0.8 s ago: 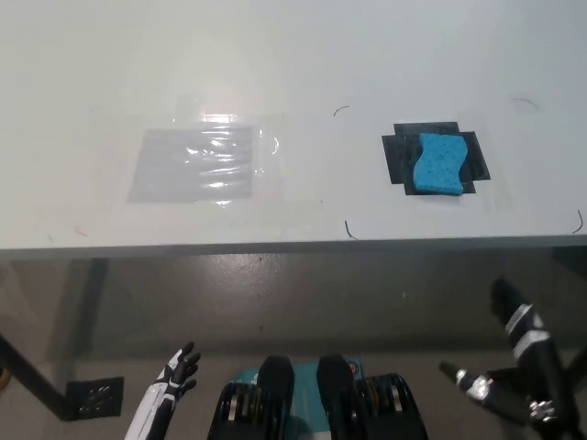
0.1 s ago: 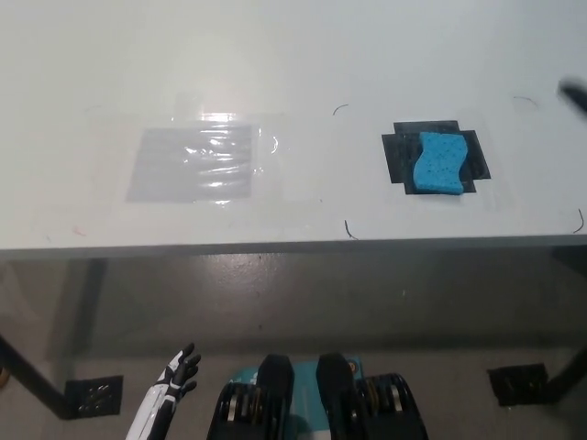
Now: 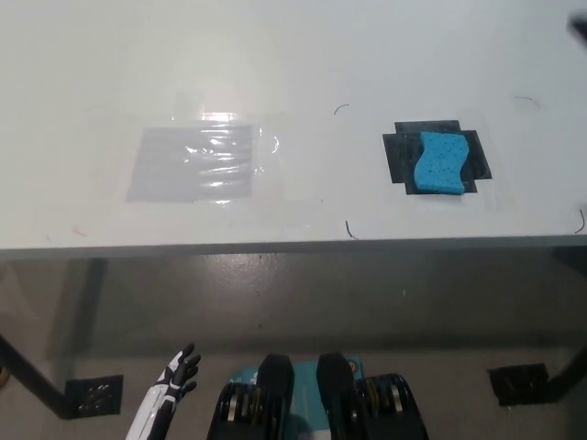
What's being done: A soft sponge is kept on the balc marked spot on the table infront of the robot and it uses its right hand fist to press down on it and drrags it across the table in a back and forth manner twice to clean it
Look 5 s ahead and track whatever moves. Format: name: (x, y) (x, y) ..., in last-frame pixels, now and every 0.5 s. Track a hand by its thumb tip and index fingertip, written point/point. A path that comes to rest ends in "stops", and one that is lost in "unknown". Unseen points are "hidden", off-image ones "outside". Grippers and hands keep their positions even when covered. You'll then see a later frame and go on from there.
blue sponge: (441, 163) (441, 163) (441, 163) (449, 166) (419, 169) (353, 182) (284, 198) (383, 180) (552, 179) hidden (536, 177)
left robot hand: (199, 357)/(193, 345) (202, 352)/(195, 341) (203, 350)/(197, 339) (205, 347)/(199, 337) (206, 344)/(200, 333) stops
right robot hand: (571, 21)/(585, 0) outside (384, 45)/(456, 15) (424, 138)/(439, 114) (385, 141)/(409, 126) (309, 157)/(338, 145) (232, 182)/(254, 161) (341, 165)/(358, 147) (511, 153)/(536, 137) outside (499, 147)/(521, 145)

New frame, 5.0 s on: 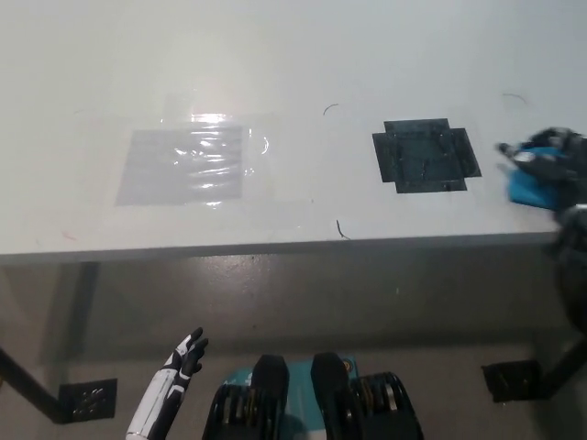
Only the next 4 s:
blue sponge: (536, 177) (470, 173) (432, 167) (434, 159) stops
left robot hand: (206, 340)/(201, 329) (206, 340)/(201, 330) (206, 341)/(201, 331) (206, 343)/(201, 332) (206, 344)/(201, 333) (207, 349)/(202, 338) (210, 352)/(204, 341) (207, 347)/(201, 336) (197, 336)/(191, 325)
right robot hand: (499, 147)/(521, 145) (439, 151)/(454, 147) (411, 146)/(430, 121) (422, 117)/(475, 61) (466, 113)/(537, 48) (519, 278)/(570, 204) (514, 384)/(557, 310) (467, 383)/(514, 316) (460, 387)/(501, 321)

